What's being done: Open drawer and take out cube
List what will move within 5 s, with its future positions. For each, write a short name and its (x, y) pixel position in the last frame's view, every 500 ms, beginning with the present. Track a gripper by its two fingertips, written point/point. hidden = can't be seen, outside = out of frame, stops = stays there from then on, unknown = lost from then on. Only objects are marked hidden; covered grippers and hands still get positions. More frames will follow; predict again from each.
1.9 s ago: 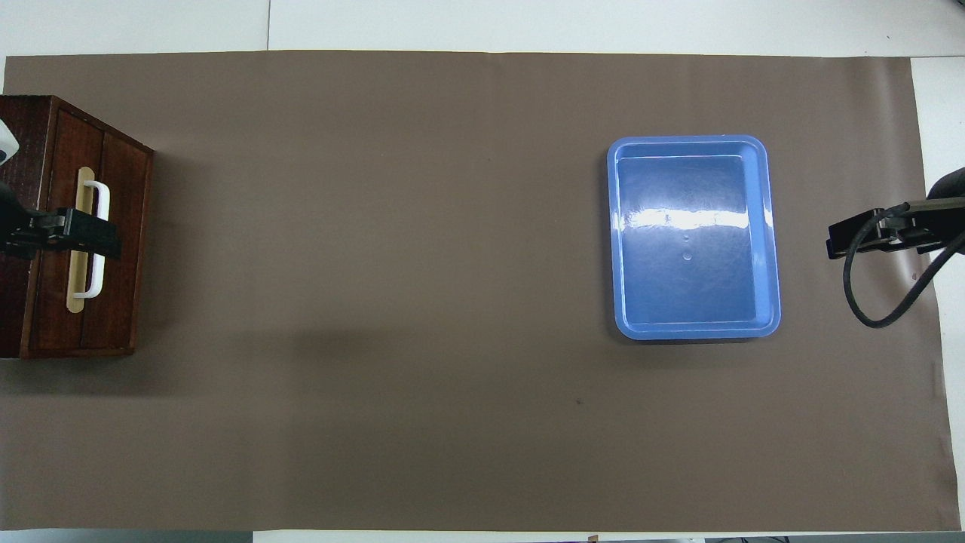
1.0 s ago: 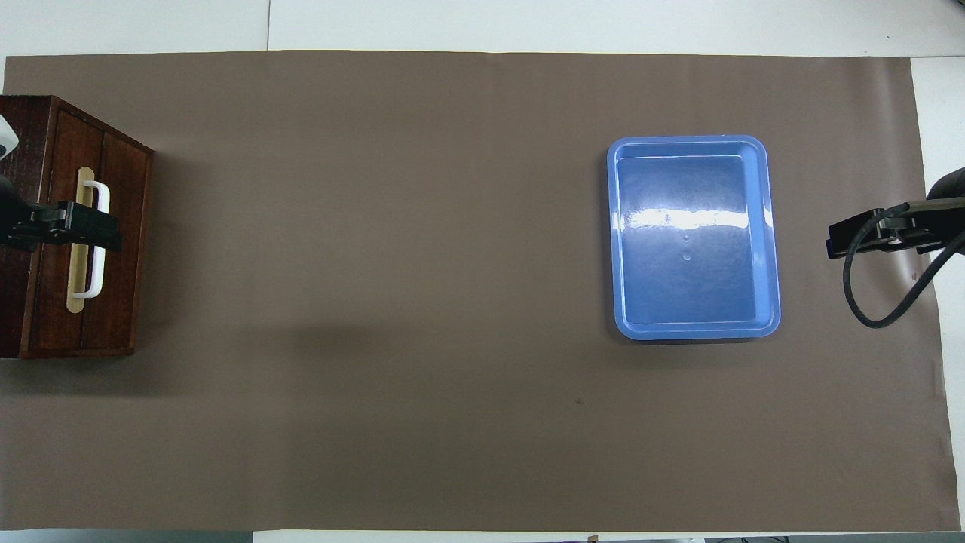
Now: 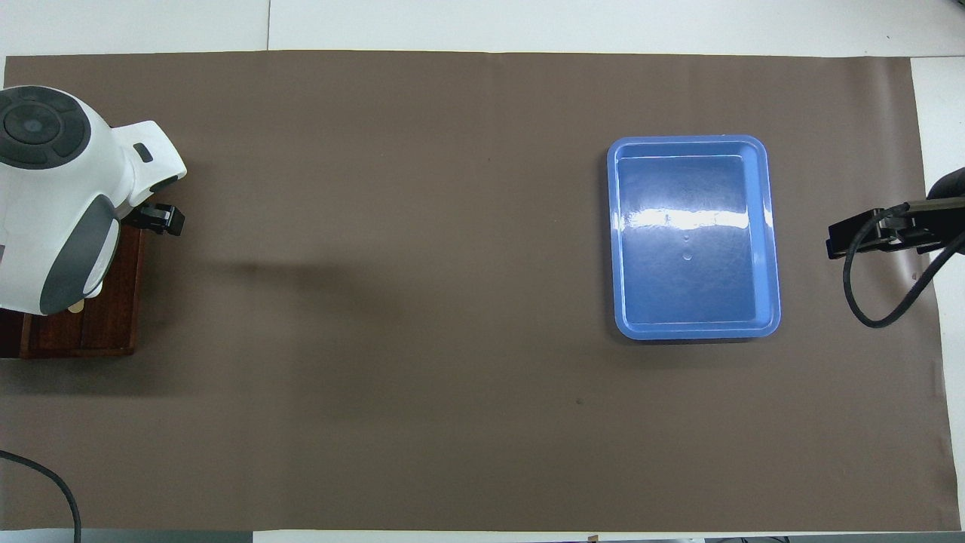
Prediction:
wooden drawer with white handle: (69, 232) (69, 232) (70, 232) (78, 232) (96, 231) (110, 230) stops
robot's left gripper: (157, 227)/(83, 209) (156, 232)/(86, 215) (162, 236)/(95, 222) (188, 225)/(121, 218) (231, 220)/(166, 217) (270, 217)/(207, 216) (269, 211)/(204, 214) (218, 172)/(148, 196) (97, 156)/(47, 212) (85, 179)/(66, 243) (107, 198)/(98, 259)
robot's right gripper: (918, 243)/(834, 248) (921, 243)/(838, 247) (924, 233)/(841, 237) (920, 216)/(837, 220) (892, 234)/(820, 199) (838, 251)/(789, 189) (751, 253)/(715, 187) (628, 253)/(609, 189) (600, 258)/(596, 189) (577, 263)/(572, 195) (523, 242)/(519, 177)

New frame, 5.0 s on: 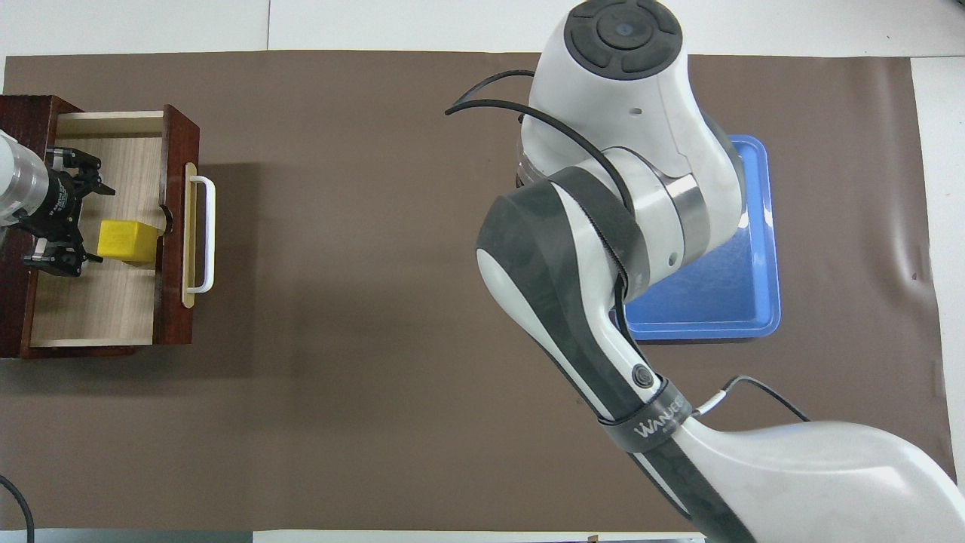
yellow cube: (128, 241) (128, 241) (128, 241) (127, 240) (105, 220) (146, 203) (223, 208) (292, 220) (335, 230) (347, 231) (347, 231)
robot's left gripper: (107, 198)/(98, 259) (108, 208)/(101, 268) (110, 210)/(103, 270) (112, 223)/(108, 257) (83, 198)/(80, 235) (126, 184)/(124, 224) (222, 196)/(225, 237) (294, 210)/(297, 250) (323, 218)/(326, 258) stops
robot's right gripper: (524, 242)/(520, 178) (522, 240)/(518, 175) (523, 241)/(518, 178) (514, 241)/(508, 177) (510, 237)/(504, 172) (509, 232)/(502, 167) (508, 232)/(502, 167) (509, 232)/(503, 167) (511, 231)/(505, 166) (475, 249)/(467, 183) (440, 230)/(435, 160)

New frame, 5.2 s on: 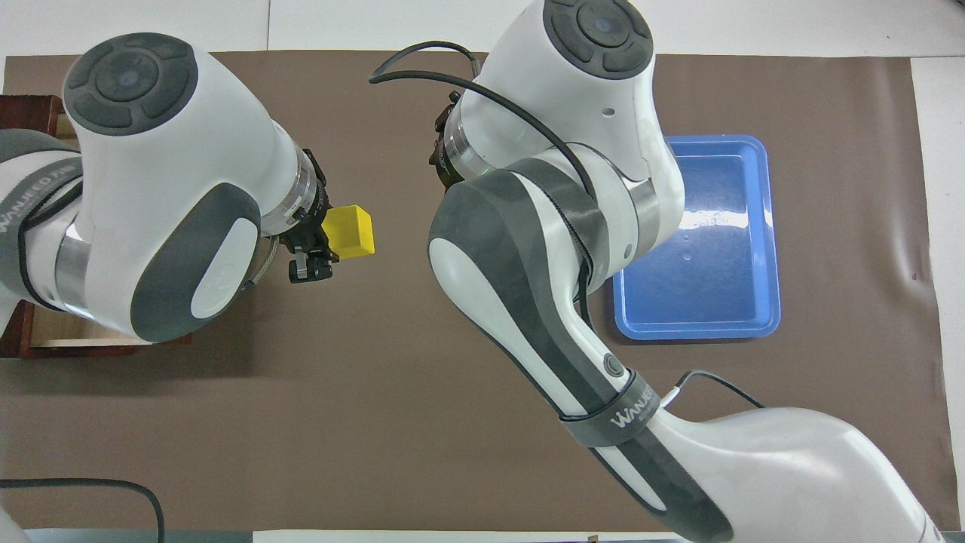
robot's right gripper: (437, 220)/(433, 149) (433, 217)/(423, 146) (427, 208)/(418, 139) (412, 222)/(403, 155) (387, 246)/(377, 180) (380, 248)/(370, 182) (374, 253)/(364, 187) (363, 262)/(352, 195) (360, 260)/(352, 200) (353, 249)/(348, 210) (353, 246)/(349, 207)

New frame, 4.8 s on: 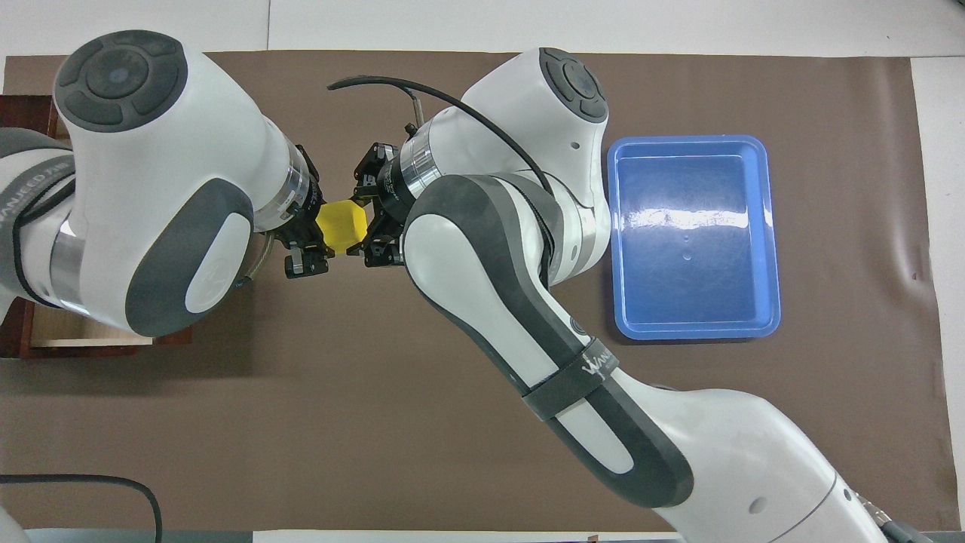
wooden drawer with white handle: (113, 229) (113, 229) (113, 229) (111, 230) (98, 232) (74, 232) stops
yellow cube: (341, 225) (341, 219) (442, 166) (580, 148) (666, 183) (682, 217) (684, 234) (685, 240) stops
robot's left gripper: (320, 211)/(324, 251) (282, 186)/(292, 253) (231, 195)/(230, 258) (192, 200)/(188, 261) (159, 198)/(153, 259) (73, 201)/(69, 263) (70, 202)/(64, 264) (55, 204)/(17, 264) (61, 238)/outside (90, 262)/(7, 281) (102, 278)/(18, 290)
robot's right gripper: (353, 249)/(348, 210) (354, 240)/(351, 200) (441, 183)/(437, 145) (599, 160)/(598, 125) (667, 205)/(666, 173) (681, 238)/(681, 208) (685, 254)/(683, 224) (684, 257)/(682, 227) (687, 261)/(681, 229) (708, 260)/(695, 211) (747, 252)/(714, 201)

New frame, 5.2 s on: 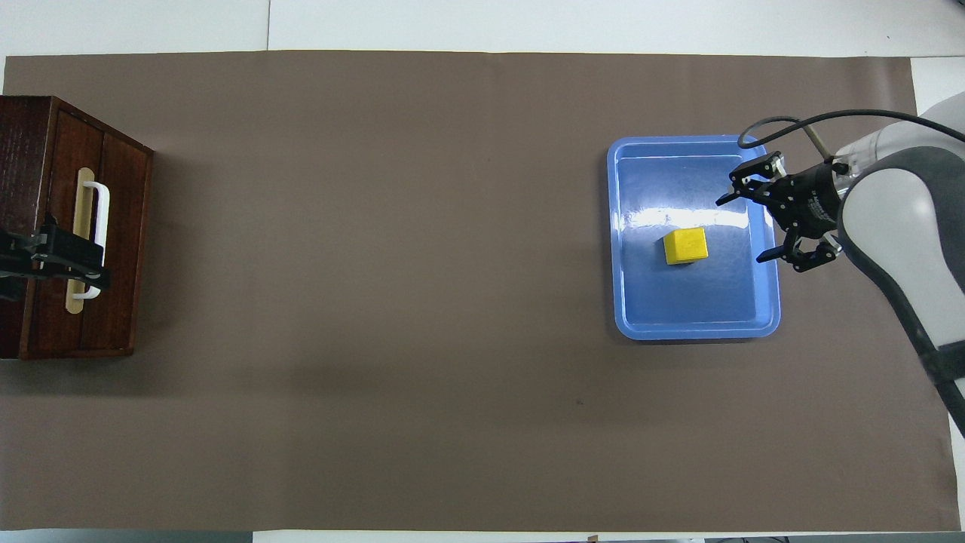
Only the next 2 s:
robot's left gripper: (102, 279)/(19, 290) (106, 281)/(23, 289) (113, 283)/(31, 288) (118, 280)/(37, 284) (120, 279)/(40, 284)
robot's right gripper: (783, 253)/(740, 201) (864, 249)/(790, 224) (899, 261)/(818, 257) stops

